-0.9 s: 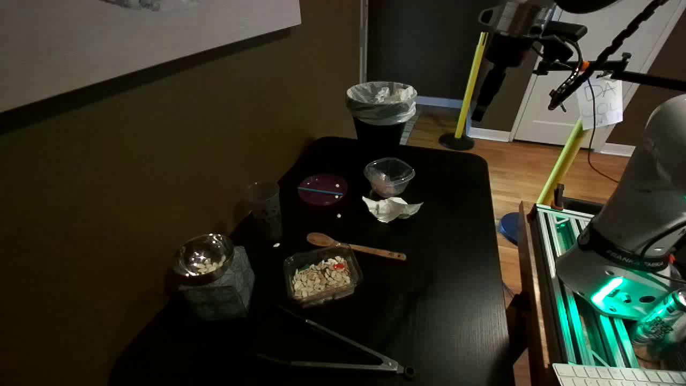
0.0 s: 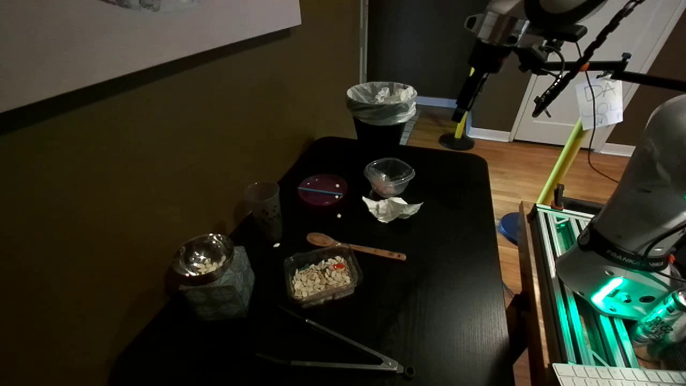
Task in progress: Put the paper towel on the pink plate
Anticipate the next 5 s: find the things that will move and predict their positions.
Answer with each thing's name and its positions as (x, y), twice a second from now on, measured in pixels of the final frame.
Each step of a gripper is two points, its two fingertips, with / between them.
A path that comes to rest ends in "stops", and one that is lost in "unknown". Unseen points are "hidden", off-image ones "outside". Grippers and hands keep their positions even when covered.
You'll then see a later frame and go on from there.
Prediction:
gripper: (465, 110)/(456, 121) (438, 133)/(428, 144) (436, 132)/(426, 143) (417, 156)/(407, 167) (411, 180)/(403, 191) (410, 182)/(400, 193) (404, 192)/(395, 206) (401, 198)/(390, 213) (393, 207)/(387, 217) (388, 212)/(387, 213) (380, 216)/(380, 217)

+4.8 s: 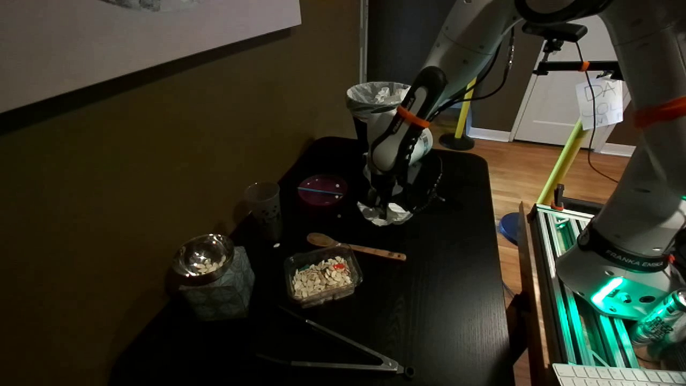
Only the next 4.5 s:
white crumpled paper towel: (385, 213) (373, 200) (361, 186) (348, 167) (332, 143) (321, 131) (319, 140) (319, 167) (318, 173) (318, 180)
gripper: (384, 217)/(384, 217) (373, 205)/(373, 206) (353, 182)/(353, 183) (349, 177)/(349, 178) (332, 137)/(331, 137) (323, 129)/(322, 129) (320, 143)/(319, 144) (323, 169)/(322, 169) (320, 170)/(313, 172) (320, 145)/(305, 152)

